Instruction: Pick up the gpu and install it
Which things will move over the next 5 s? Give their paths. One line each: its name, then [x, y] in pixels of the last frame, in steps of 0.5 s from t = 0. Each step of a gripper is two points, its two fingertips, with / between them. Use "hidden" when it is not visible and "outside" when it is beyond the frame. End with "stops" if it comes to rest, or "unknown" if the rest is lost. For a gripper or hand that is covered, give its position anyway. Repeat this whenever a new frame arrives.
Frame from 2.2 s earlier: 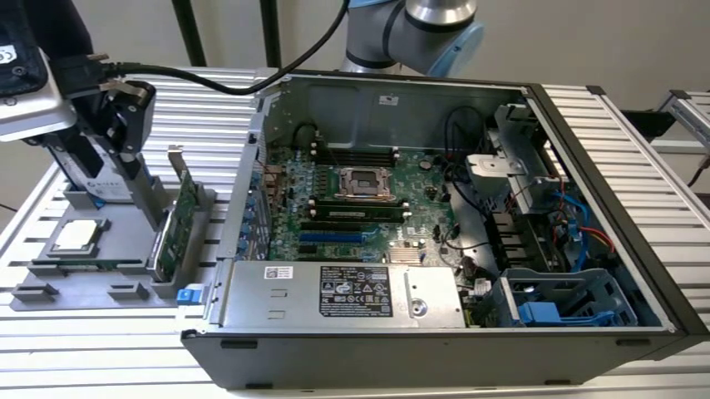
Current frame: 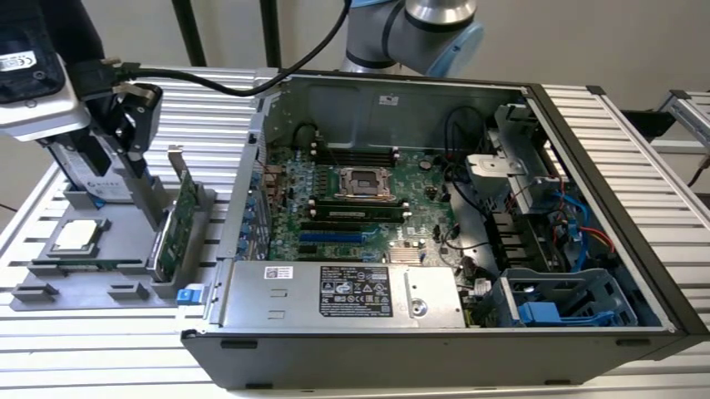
gripper: [165, 163]/[76, 159] [165, 163]/[77, 159] [166, 165]/[78, 160] [167, 166]/[80, 162] [169, 169]/[83, 164] [170, 171]/[85, 166] [171, 171]/[86, 166] [171, 171]/[86, 167] [172, 173]/[88, 168] [173, 176]/[90, 171] [175, 178]/[92, 174]

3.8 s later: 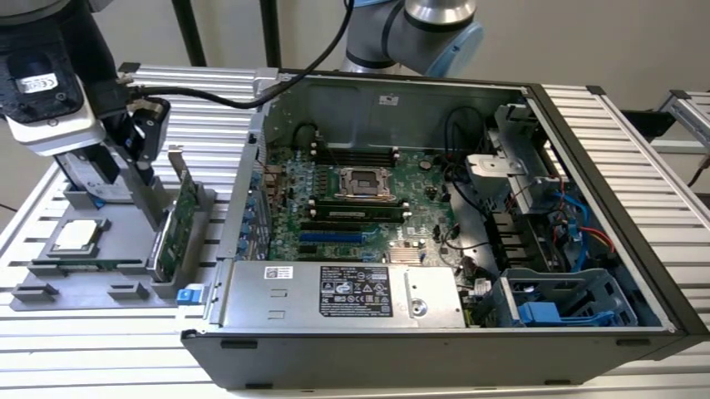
gripper: [171, 172]/[87, 167] [173, 175]/[89, 170] [174, 177]/[91, 173] [175, 180]/[93, 175] [177, 183]/[95, 179] [178, 186]/[97, 182] [179, 188]/[99, 184] [180, 191]/[101, 187] [181, 193]/[102, 189] stops

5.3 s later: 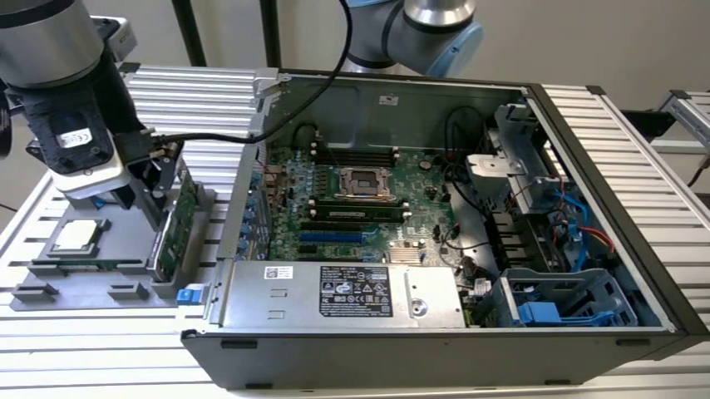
gripper: [184, 199]/[106, 195] [184, 201]/[107, 197] [185, 202]/[108, 199] [186, 204]/[110, 200] [186, 205]/[110, 201] [186, 205]/[110, 201] [187, 206]/[111, 202] [187, 207]/[112, 204] [188, 209]/[113, 205] [189, 211]/[115, 208] [191, 214]/[117, 211]

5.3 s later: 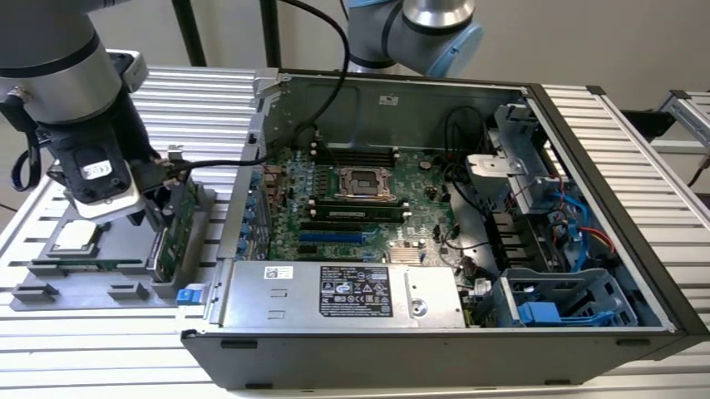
gripper: [191, 216]/[118, 212] [192, 218]/[120, 215] [194, 221]/[122, 218] [195, 222]/[124, 219] [197, 220]/[128, 216] [199, 219]/[131, 216] [202, 220]/[133, 217] [203, 222]/[135, 219] stops

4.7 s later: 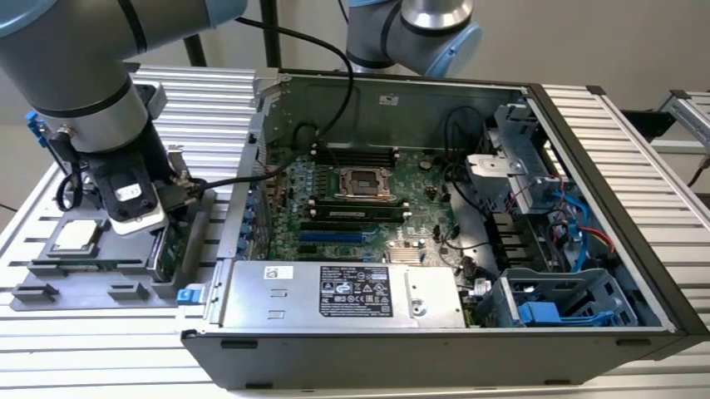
gripper: [204, 227]/[138, 223] [205, 227]/[138, 224] [205, 227]/[138, 224] [198, 228]/[147, 226] [175, 231]/[175, 231] stops

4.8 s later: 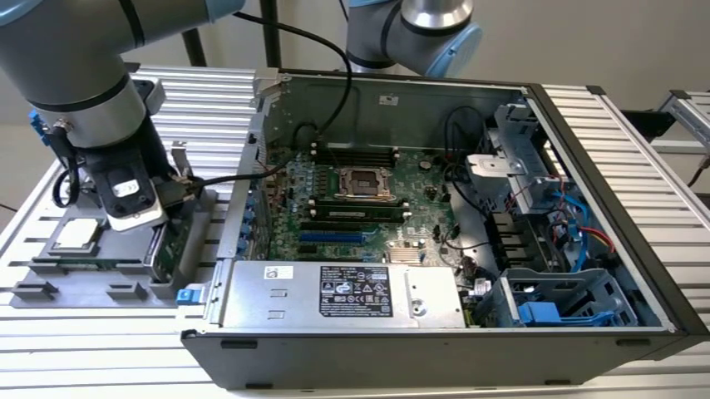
green graphics card: [174, 222] [173, 220] [173, 219] [172, 217] [170, 216] [170, 214] [168, 211] [167, 209] [166, 207] stops
gripper: [174, 228]/[174, 228] [172, 226]/[172, 226] [172, 224]/[172, 224] [171, 222]/[171, 222] [170, 221]/[170, 221] [169, 219]/[169, 219] [167, 216]/[167, 216] [166, 213]/[166, 213] [164, 211]/[164, 211] stops

